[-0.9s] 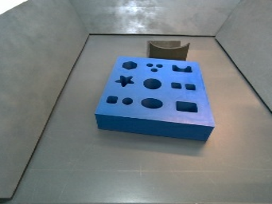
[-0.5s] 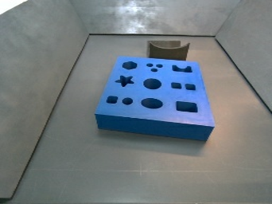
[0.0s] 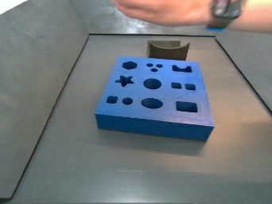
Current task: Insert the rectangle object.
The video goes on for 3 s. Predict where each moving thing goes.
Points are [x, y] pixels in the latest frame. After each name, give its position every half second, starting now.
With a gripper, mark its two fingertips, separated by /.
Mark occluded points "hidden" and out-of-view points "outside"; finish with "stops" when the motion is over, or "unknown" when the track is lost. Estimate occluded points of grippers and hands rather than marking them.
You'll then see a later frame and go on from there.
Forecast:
light blue rectangular block: hidden [132, 1] [147, 20] [164, 48] [177, 67] [189, 77] [196, 87]
gripper: outside outside [165, 8]/[140, 6] [179, 53]/[156, 50] [191, 77]/[170, 74] [199, 77]/[178, 74] [207, 86]/[187, 84]

